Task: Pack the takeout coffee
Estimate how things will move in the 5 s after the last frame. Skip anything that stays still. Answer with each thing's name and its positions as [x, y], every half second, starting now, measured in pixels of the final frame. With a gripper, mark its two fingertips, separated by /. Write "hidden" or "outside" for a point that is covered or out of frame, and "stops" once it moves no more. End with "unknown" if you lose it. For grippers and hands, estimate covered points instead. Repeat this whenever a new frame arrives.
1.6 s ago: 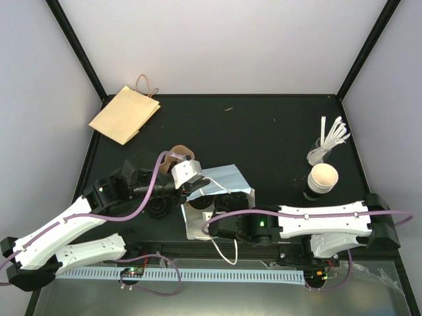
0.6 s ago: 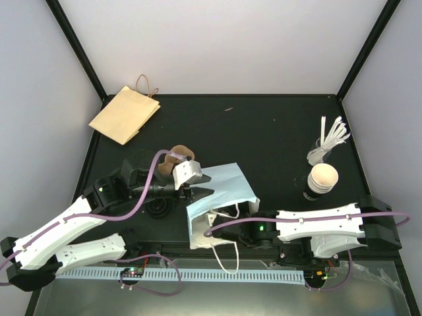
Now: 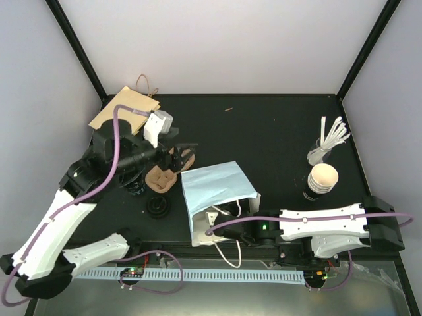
light blue paper bag: [219, 202] [219, 202] [219, 202] [219, 202] [219, 201] [218, 201] [218, 203] [218, 206] [218, 209] stops
left gripper: [198, 145]/[193, 153] [208, 147]/[201, 151] [217, 150]/[210, 150] [221, 155]/[212, 153] [220, 161]/[210, 159] [220, 162]/[209, 162] [220, 164]/[209, 164] [222, 168]/[211, 170] [222, 171]/[210, 173] stops

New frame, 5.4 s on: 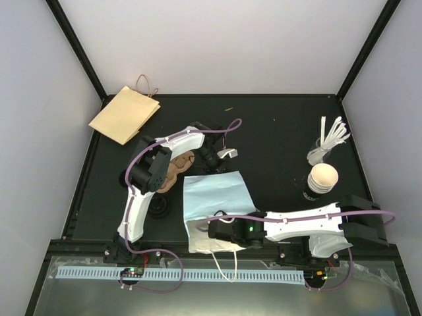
light blue paper bag: [218, 211] [214, 209] [214, 208] [216, 202] [217, 195] [216, 190] [213, 186] [213, 183] [214, 182] [214, 180] [212, 179]
black lidded coffee cup: hidden hidden hidden hidden [205, 196] [204, 192] [202, 186] [201, 182] [202, 181] stops
black lidded coffee cup: hidden hidden hidden hidden [230, 201] [228, 199] [225, 196] [223, 194] [224, 192] [224, 190] [222, 189]
left gripper: [222, 173]/[210, 174] [223, 172]/[211, 172] [224, 172]/[212, 173] [222, 139]/[214, 144] [219, 105]/[216, 114] [207, 116]/[203, 127] [191, 139]/[185, 152] [183, 155]/[176, 169] [187, 159]/[179, 171] [190, 158]/[182, 170] [190, 155]/[182, 167]
right gripper: [214, 201]/[236, 198] [212, 198]/[235, 198] [213, 198]/[235, 198] [219, 202]/[239, 203] [225, 206]/[242, 207] [224, 203]/[239, 206] [221, 199]/[235, 203] [218, 196]/[233, 200] [219, 193]/[234, 198] [219, 191]/[234, 195] [217, 190]/[232, 195]

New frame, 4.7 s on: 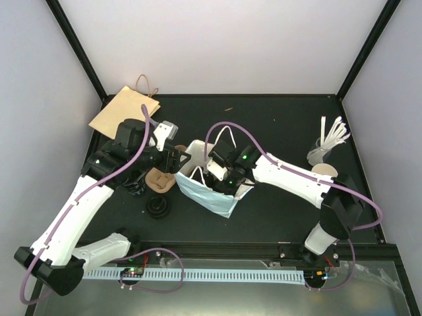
light blue paper bag: [213, 179] [211, 178] [209, 179] [209, 179] [212, 178] [216, 182] [216, 179] [216, 178] [218, 175] [219, 170] [218, 171]
black lidded coffee cup: [202, 180] [200, 178] [200, 178] [201, 177] [206, 176] [208, 180] [206, 178] [206, 178] [209, 174] [211, 169] [209, 169]
left gripper: [191, 155]/[183, 168] [189, 154]/[181, 167] [186, 154]/[179, 166] [183, 155]/[178, 165] [182, 160]/[179, 164] [187, 162]/[185, 166] [188, 161]/[185, 164] [188, 161]/[185, 164] [195, 151]/[192, 155] [203, 138]/[199, 144] [205, 133]/[198, 146]
right gripper: [218, 190]/[233, 195] [216, 190]/[231, 196] [215, 192]/[230, 197] [214, 191]/[230, 196] [214, 187]/[231, 193] [209, 181]/[224, 190] [211, 175]/[226, 186] [209, 163]/[223, 178] [240, 148]/[252, 170] [277, 135]/[278, 158] [287, 137]/[284, 159]

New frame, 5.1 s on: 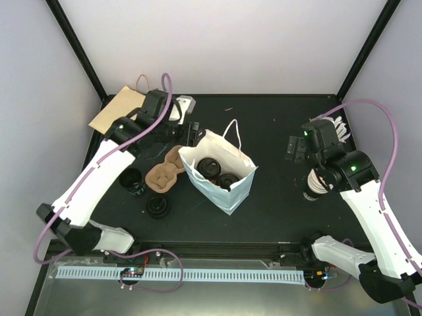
left gripper: [205, 132]/[198, 146] [170, 139]/[163, 160] [155, 155]/[152, 179] [158, 159]/[155, 185] [160, 159]/[157, 186] stops
right gripper: [290, 137]/[286, 159] [304, 132]/[299, 152] [311, 131]/[306, 148] [309, 119]/[305, 131] [307, 117]/[302, 126] [307, 118]/[303, 125] [308, 118]/[304, 124] [309, 116]/[306, 121] [312, 110]/[309, 116] [306, 112]/[304, 118] [305, 112]/[304, 118]

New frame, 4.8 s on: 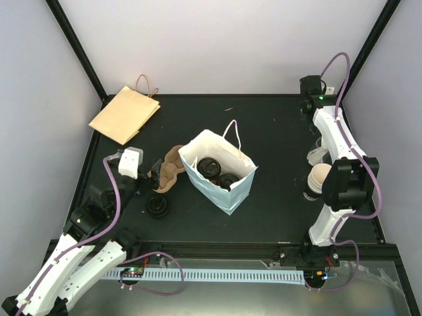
white wrapped straw: [322, 138] [322, 136] [323, 128] [300, 115] [272, 114] [251, 120] [249, 125] [246, 137] [247, 149] [249, 162] [250, 170]
right gripper: [305, 113]/[303, 118] [305, 112]/[304, 117] [305, 103]/[303, 107] [307, 101]/[309, 105] [290, 96]/[292, 102] [263, 104]/[266, 110] [276, 108]/[278, 114] [259, 119]/[261, 124] [286, 119]/[286, 125] [313, 120]/[311, 126] [333, 121]/[330, 128]

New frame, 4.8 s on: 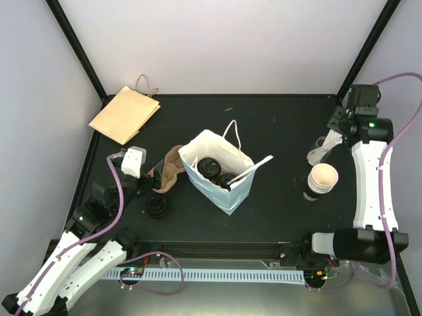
white wrapped straw: [332, 146] [332, 146] [332, 146] [335, 142] [340, 136] [328, 128] [287, 118] [245, 116] [240, 141] [242, 161] [246, 169]
right gripper: [332, 120]/[328, 127] [335, 122]/[333, 128] [339, 124]/[337, 130] [344, 120]/[344, 126] [351, 114]/[353, 119] [342, 106]/[345, 111] [309, 98]/[311, 103] [274, 97]/[276, 102] [261, 121]/[262, 126] [256, 135]/[257, 140] [268, 138]/[271, 152]

